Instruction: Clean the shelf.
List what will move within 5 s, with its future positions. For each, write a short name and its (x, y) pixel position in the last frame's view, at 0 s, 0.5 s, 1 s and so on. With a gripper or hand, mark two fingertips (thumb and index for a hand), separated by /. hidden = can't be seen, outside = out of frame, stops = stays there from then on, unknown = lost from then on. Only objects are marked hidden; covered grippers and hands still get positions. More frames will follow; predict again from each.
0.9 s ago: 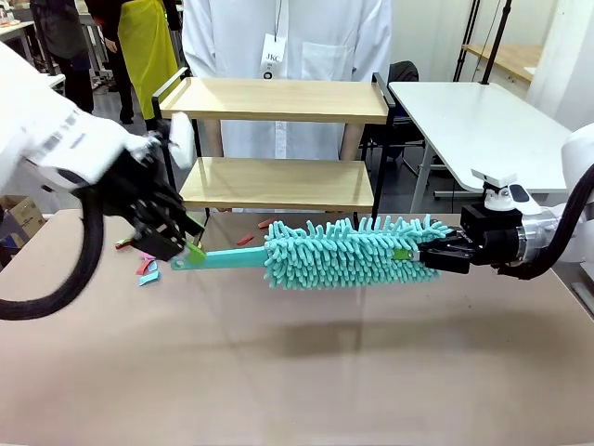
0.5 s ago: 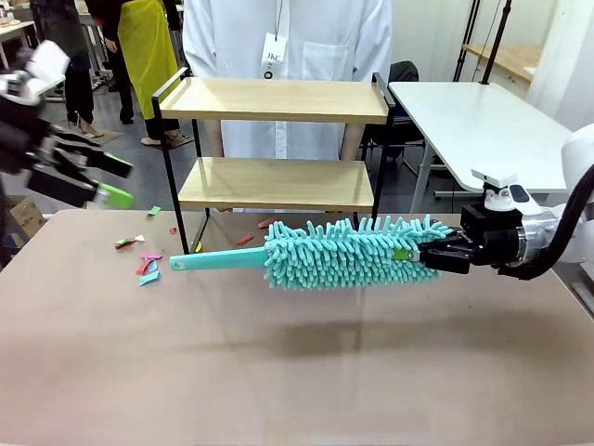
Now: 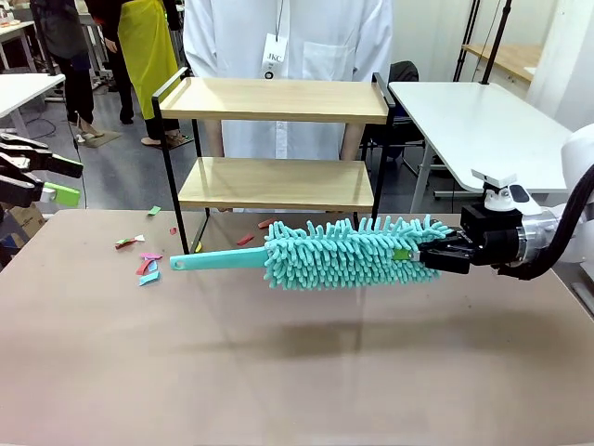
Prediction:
teal microfiber duster: (323, 255) (399, 141) (477, 47) (546, 49) (540, 111) (524, 150) stops
hand on the right: outside outside outside outside outside outside outside (411, 187)/(410, 202) (489, 109)/(468, 139) (483, 112)/(465, 135) (479, 114)/(462, 134)
robot's right gripper: (390, 249)/(392, 254) (439, 157)/(441, 162) (560, 49)/(557, 51) outside (588, 130)/(581, 130) (560, 161)/(554, 160) (559, 161)/(553, 160) (559, 161)/(553, 160) (559, 160)/(553, 160) (564, 161)/(550, 160) (570, 162)/(545, 160)

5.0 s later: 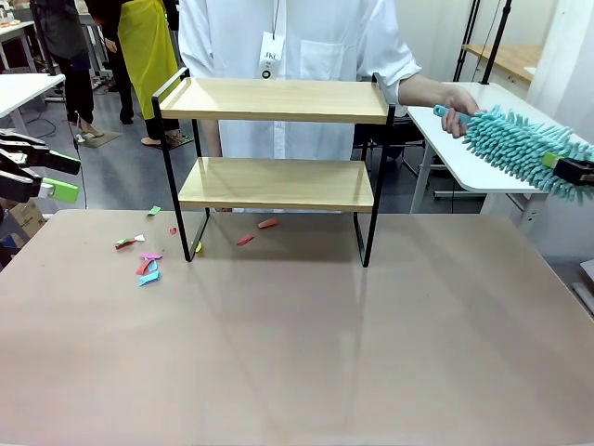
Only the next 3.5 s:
robot's right gripper: (570, 162)/(545, 160) outside outside stops

